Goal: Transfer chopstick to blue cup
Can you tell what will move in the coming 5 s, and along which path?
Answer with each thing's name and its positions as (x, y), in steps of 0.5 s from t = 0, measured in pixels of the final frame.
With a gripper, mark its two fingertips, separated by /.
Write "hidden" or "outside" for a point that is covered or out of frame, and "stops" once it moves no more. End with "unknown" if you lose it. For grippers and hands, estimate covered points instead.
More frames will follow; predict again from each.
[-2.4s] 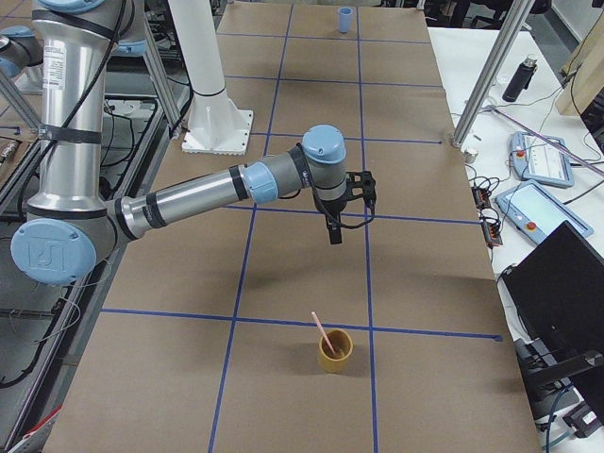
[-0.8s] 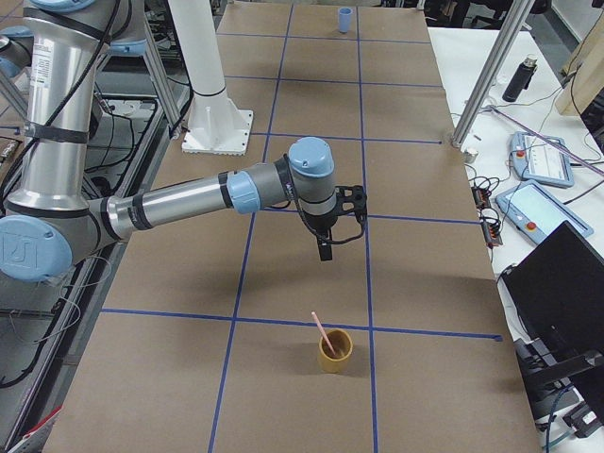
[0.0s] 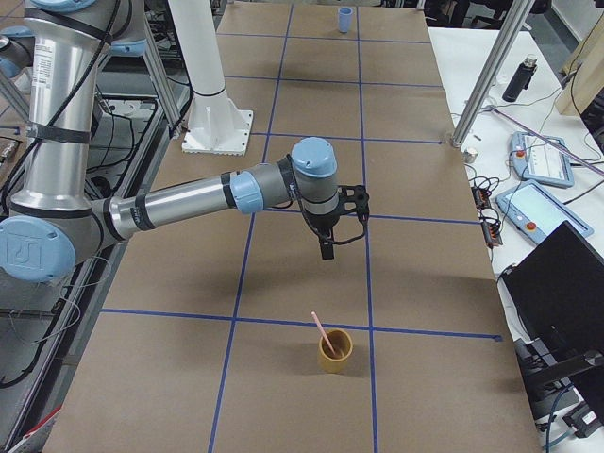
blue cup: (344, 20) (344, 20) (344, 20) (344, 20) (344, 20) (345, 20) (347, 20) (349, 21) (362, 26) (360, 57) (348, 93)
robot's left gripper: outside outside outside/(343, 1) outside/(342, 4) outside/(342, 6) (345, 4)/(343, 12) (342, 8)/(341, 14) (345, 14)/(345, 14) (362, 15)/(363, 15) (356, 56)/(357, 57) (338, 97)/(338, 97)

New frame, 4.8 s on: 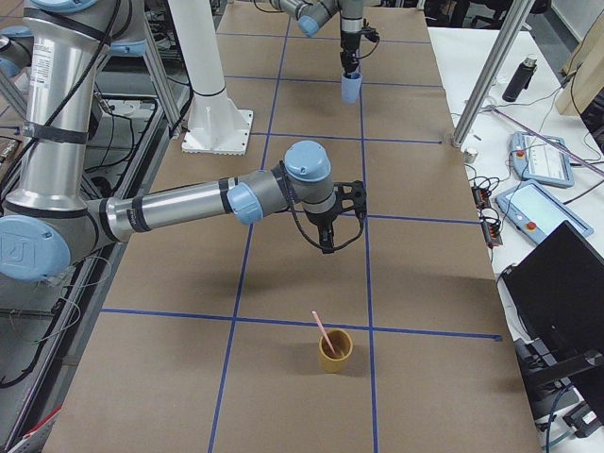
blue cup: (351, 88) (344, 101) (338, 114) (332, 125) stops
robot's left gripper: (347, 81)/(347, 82) (333, 112)/(334, 112) (331, 117)/(332, 117) (329, 119)/(329, 119) (328, 110)/(331, 117) (331, 85)/(334, 90) (332, 77)/(336, 82) stops
robot's right gripper: (328, 220)/(331, 250) (327, 219)/(330, 249) (327, 218)/(329, 248) (327, 219)/(329, 249) (327, 219)/(330, 249) (329, 228)/(330, 259) (321, 275)/(314, 306) (321, 292)/(310, 321) (322, 301)/(313, 328) (320, 311)/(316, 325) (318, 319)/(317, 322)

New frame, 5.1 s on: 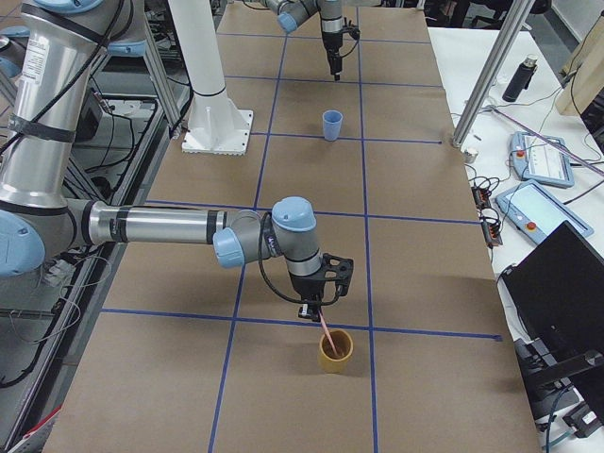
pink chopstick: (329, 338) (335, 317) (340, 297) (345, 276) (346, 199) (346, 116) (337, 93) (334, 94) (333, 99) (332, 105) (328, 113)
yellow cup: (335, 350) (340, 354) (345, 357) (350, 361) stops
robot's left gripper: (333, 77)/(336, 83) (332, 78)/(336, 84) (332, 78)/(336, 84) (331, 73)/(334, 79) (334, 55)/(336, 61) (341, 50)/(341, 55) (343, 42)/(344, 49) (338, 33)/(341, 41) stops
robot's right gripper: (319, 319)/(318, 322) (326, 323)/(325, 327) (316, 309)/(315, 312) (337, 244)/(337, 247) (361, 168)/(360, 170) (341, 97)/(340, 100) (330, 77)/(329, 79) (324, 78)/(323, 80) (327, 84)/(326, 86) (327, 90)/(325, 94) (335, 89)/(324, 106)

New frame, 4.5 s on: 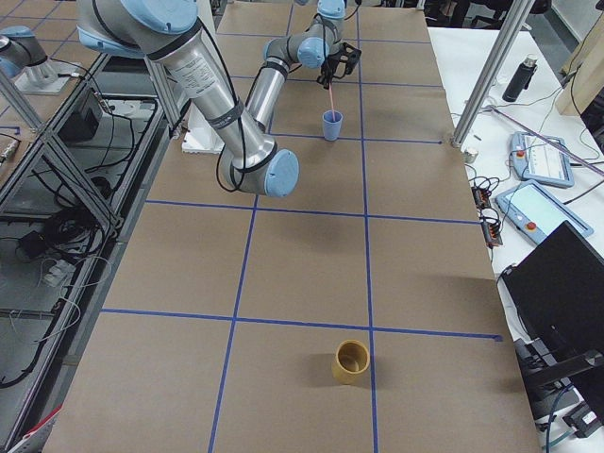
pink chopstick: (332, 105) (328, 113) (326, 119) hidden hidden hidden (326, 119) stops
robot's left gripper: (334, 34)/(337, 41) (334, 33)/(337, 40) (337, 24)/(337, 32) (339, 14)/(337, 22) (340, 9)/(336, 17) stops
robot's right gripper: (327, 90)/(325, 94) (335, 89)/(324, 107) (340, 122)/(330, 142) (334, 181)/(331, 203) (318, 223)/(318, 249) (314, 227)/(317, 255) (310, 226)/(316, 253) (308, 233)/(315, 261) (309, 240)/(315, 268) (307, 244)/(312, 272) (307, 245)/(311, 273)

